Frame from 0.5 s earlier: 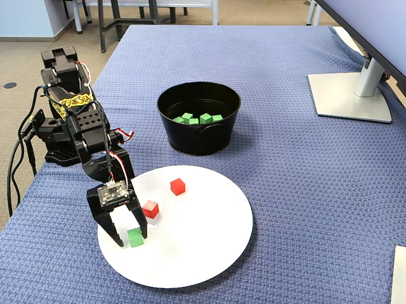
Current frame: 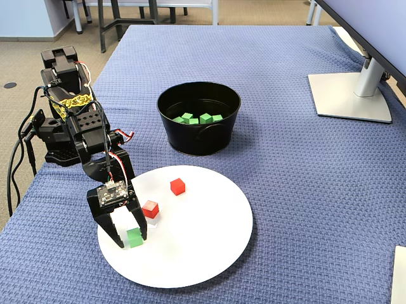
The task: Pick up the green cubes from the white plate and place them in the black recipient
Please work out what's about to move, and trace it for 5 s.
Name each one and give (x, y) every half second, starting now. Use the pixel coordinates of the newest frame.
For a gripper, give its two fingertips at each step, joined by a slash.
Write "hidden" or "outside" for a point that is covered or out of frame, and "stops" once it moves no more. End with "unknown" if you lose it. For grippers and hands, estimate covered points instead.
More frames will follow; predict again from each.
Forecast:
green cube: (135, 237) (134, 238) (133, 238) (133, 238) (128, 236) (134, 182) (164, 121) (183, 98) (184, 118) stops
gripper: (125, 250)/(134, 247) (125, 251)/(134, 247) (127, 250)/(138, 246) (125, 244)/(136, 241) (125, 244)/(128, 243) (130, 190)/(133, 189) (180, 110)/(182, 109) (186, 90)/(197, 81) (163, 114)/(163, 114) (138, 135)/(138, 135) (131, 147)/(131, 147)

